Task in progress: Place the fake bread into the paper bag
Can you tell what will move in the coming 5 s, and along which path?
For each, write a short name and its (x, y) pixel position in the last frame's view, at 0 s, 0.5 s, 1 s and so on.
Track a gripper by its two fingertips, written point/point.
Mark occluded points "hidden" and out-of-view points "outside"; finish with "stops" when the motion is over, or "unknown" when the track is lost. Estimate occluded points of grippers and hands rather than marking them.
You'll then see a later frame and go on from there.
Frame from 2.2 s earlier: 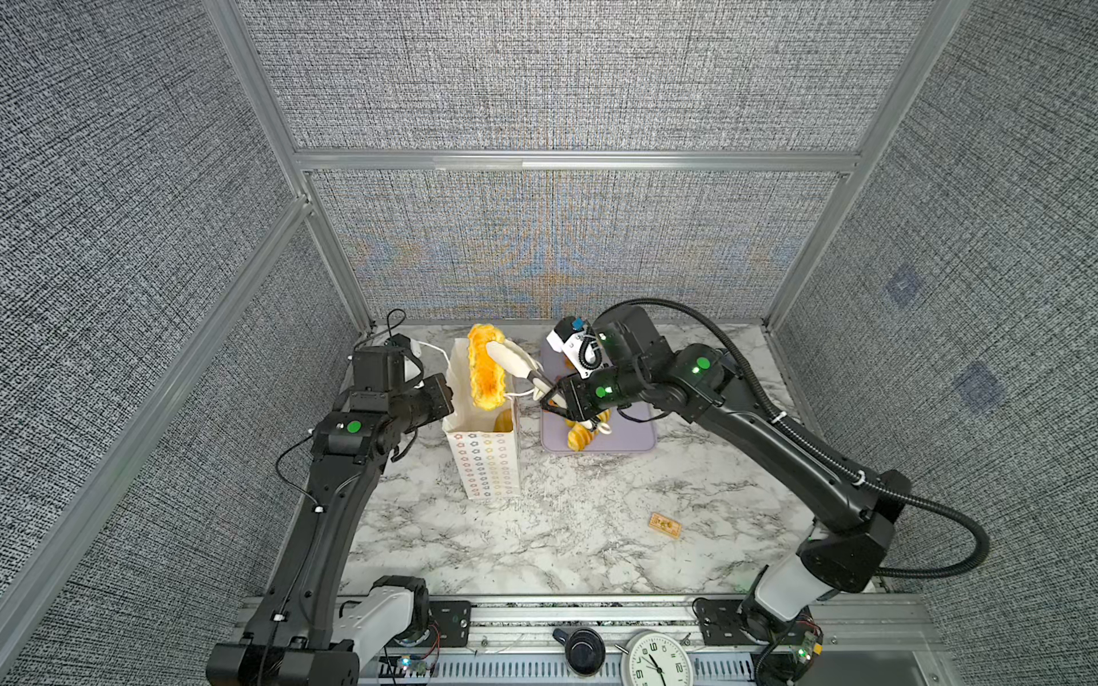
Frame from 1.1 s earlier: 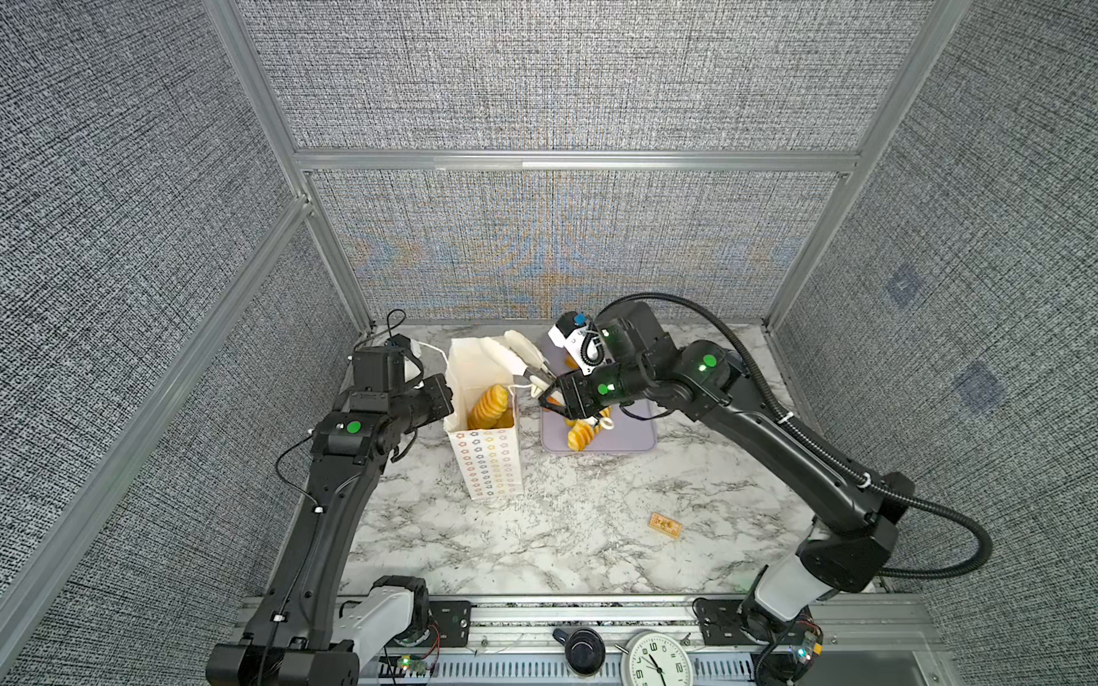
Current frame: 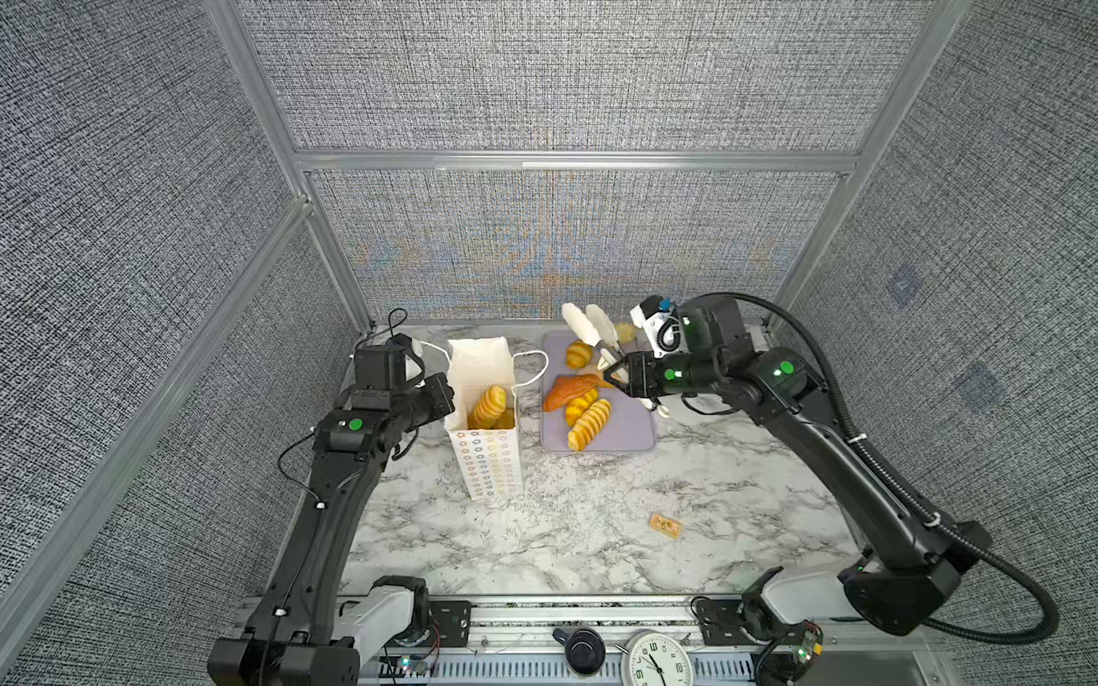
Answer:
white-tipped tongs: (611, 353) (620, 379) (630, 405) (630, 412) (628, 422) (623, 427) (618, 427) (615, 429) (614, 430) (622, 432) (633, 429)
robot's right gripper: (604, 375)/(622, 373) (625, 399)/(642, 401) (626, 423)/(642, 426) (625, 430)/(641, 434) (624, 440)/(641, 445) (620, 444)/(638, 451) (615, 444)/(635, 453) (611, 444)/(630, 453) (609, 445)/(627, 454) (617, 447)/(631, 455) (628, 444)/(640, 451)

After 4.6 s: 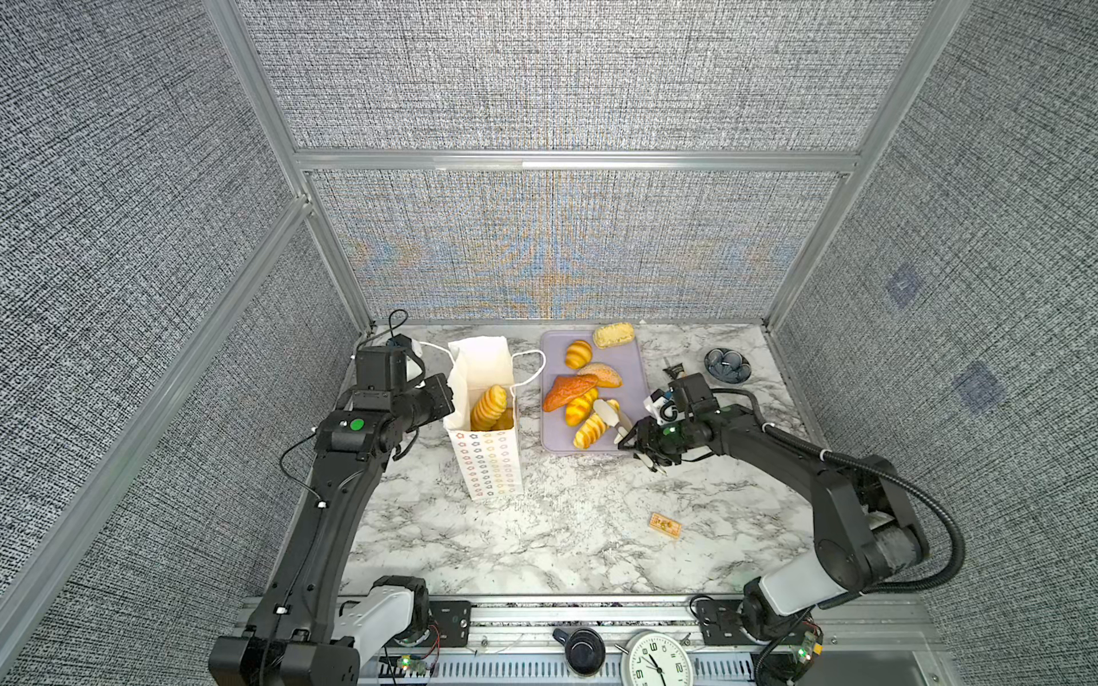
long ridged yellow bread: (597, 424) (606, 418) (614, 386) (616, 333) (595, 319) (547, 314) (510, 334) (489, 365) (494, 395) (492, 409) (485, 413)
white-tipped tongs: (624, 432) (635, 429) (647, 401) (650, 353) (638, 345) (597, 340) (559, 355) (534, 377) stops
robot's right gripper: (619, 447)/(633, 455) (630, 443)/(642, 450) (638, 416)/(650, 423) (644, 373)/(655, 379) (628, 363)/(639, 367) (592, 362)/(601, 361) (559, 378)/(571, 372) (538, 398)/(552, 387) stops

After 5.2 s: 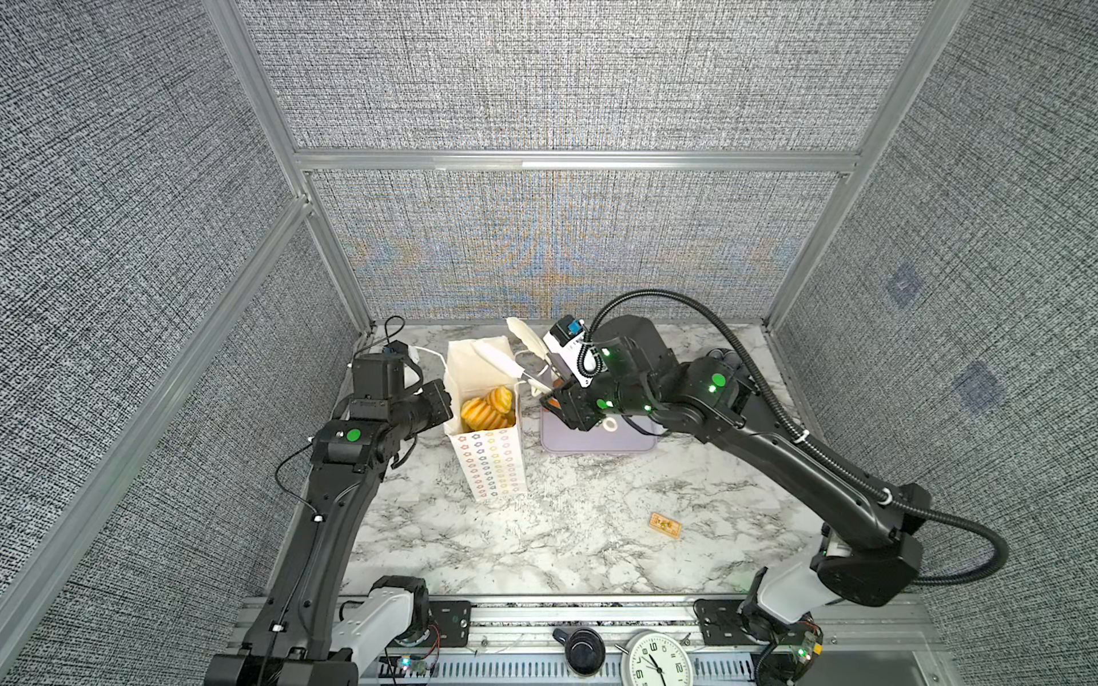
white-tipped tongs: (539, 370) (580, 358) (617, 355) (624, 368) (625, 383) (621, 391) (617, 397) (612, 398) stops
robot's right gripper: (542, 400)/(563, 384) (573, 382)/(595, 369) (609, 375)/(630, 373) (620, 385)/(636, 391) (616, 397)/(630, 405) (610, 407)/(623, 417) (607, 411)/(621, 421) (603, 411)/(616, 422) (596, 410)/(608, 421) (591, 409)/(602, 418) (594, 406)/(602, 414)

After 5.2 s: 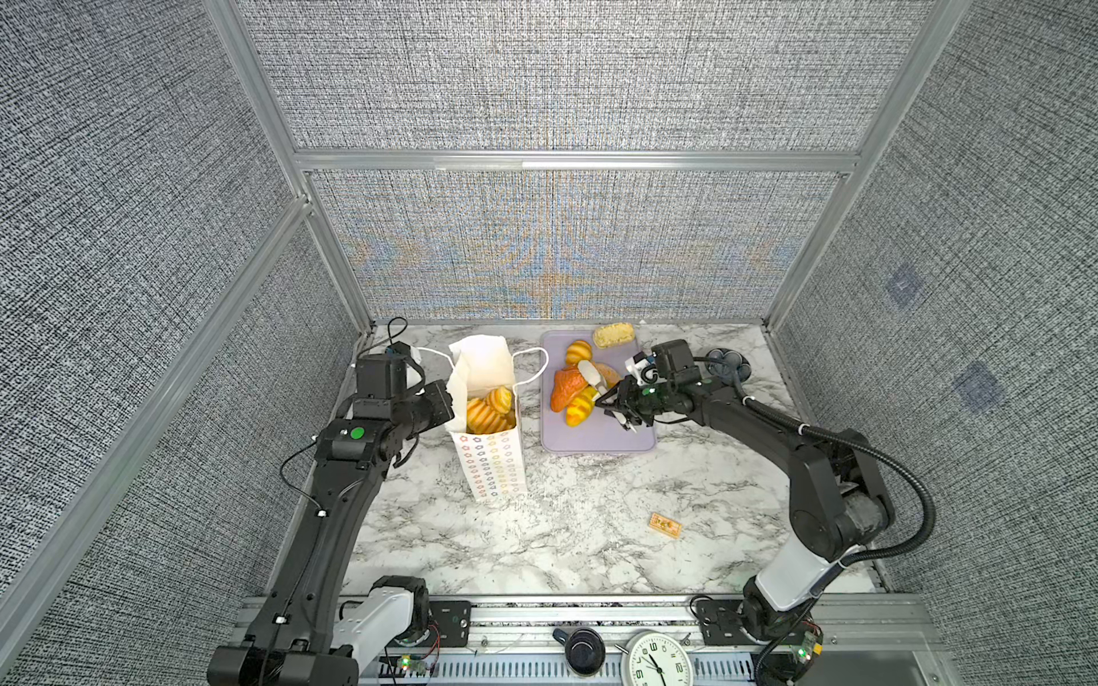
orange triangular pastry: (571, 386) (576, 376) (585, 353) (592, 334) (579, 314) (561, 292) (533, 298) (510, 323) (496, 345) (494, 359) (491, 372)
white-tipped tongs: (606, 393) (613, 386) (622, 369) (633, 354) (626, 341) (615, 328) (592, 333) (569, 352) (554, 367) (549, 377) (544, 386)
robot's right gripper: (596, 404)/(604, 410) (602, 399)/(609, 405) (612, 383)/(619, 388) (623, 369)/(630, 373) (625, 356)/(632, 359) (609, 348)/(615, 348) (583, 356)/(590, 354) (560, 373)/(567, 370) (546, 392)/(554, 388) (545, 405)/(553, 401) (543, 407)/(555, 401)

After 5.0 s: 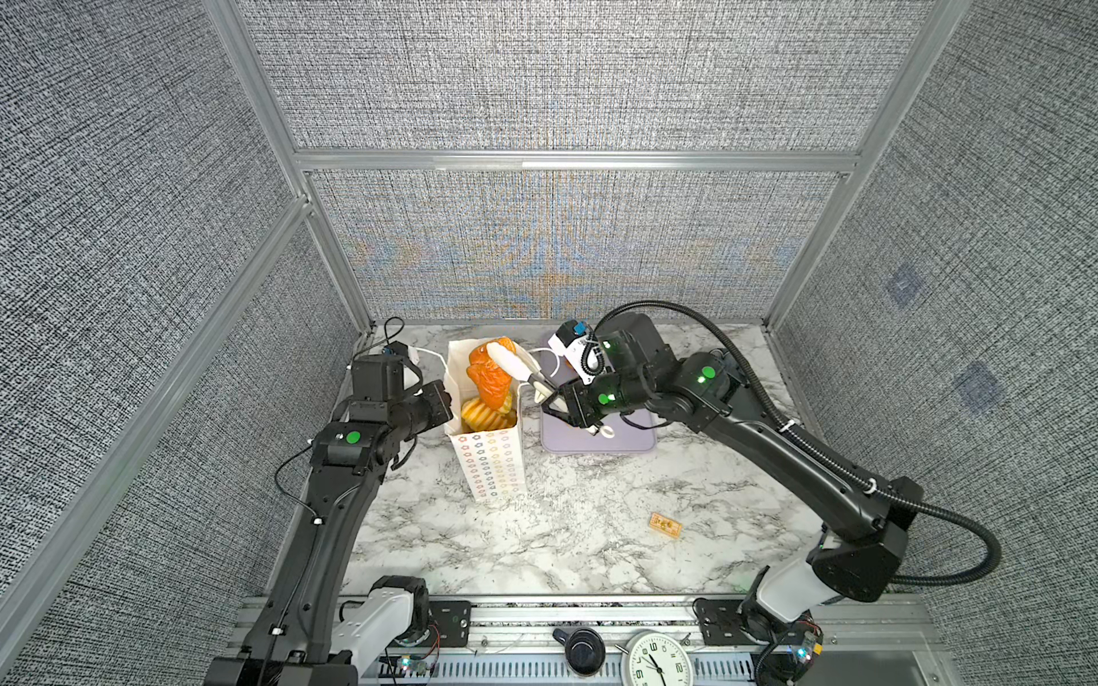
white-tipped tongs: (544, 386) (544, 381) (552, 369) (590, 357) (623, 355) (633, 377) (631, 394) (626, 407) (618, 421) (610, 428) (604, 429)
robot's right gripper: (543, 407)/(555, 401) (542, 407)/(558, 398) (551, 397)/(567, 388) (585, 381)/(603, 374) (613, 375)/(631, 374) (620, 392)/(635, 396) (619, 408)/(633, 413) (616, 420)/(629, 426) (610, 433)/(622, 440) (603, 443)/(617, 452) (597, 445)/(613, 455)

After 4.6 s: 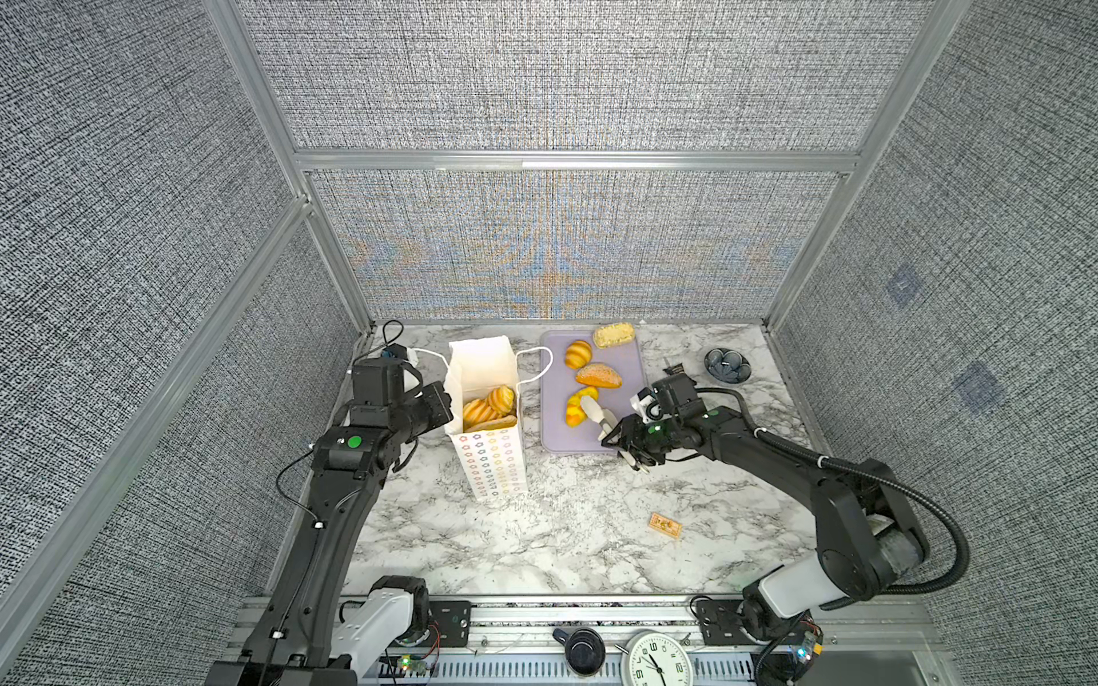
yellow striped croissant: (582, 406) (582, 406) (582, 406) (582, 406) (582, 406) (578, 406) (578, 402) (582, 394) (585, 386) (591, 366) (597, 347)
white-tipped tongs: (609, 429) (602, 429) (600, 428) (599, 427) (594, 427) (596, 429) (600, 427) (605, 422) (611, 417) (620, 403) (629, 389)
robot's right gripper: (602, 444)/(616, 454) (596, 442)/(612, 452) (592, 438)/(607, 448) (592, 441)/(608, 451) (588, 440)/(604, 451) (589, 441)/(600, 449) (594, 441)/(603, 447) (598, 439)/(606, 444) (604, 431)/(613, 436) (613, 416)/(623, 419) (619, 405)/(629, 408)

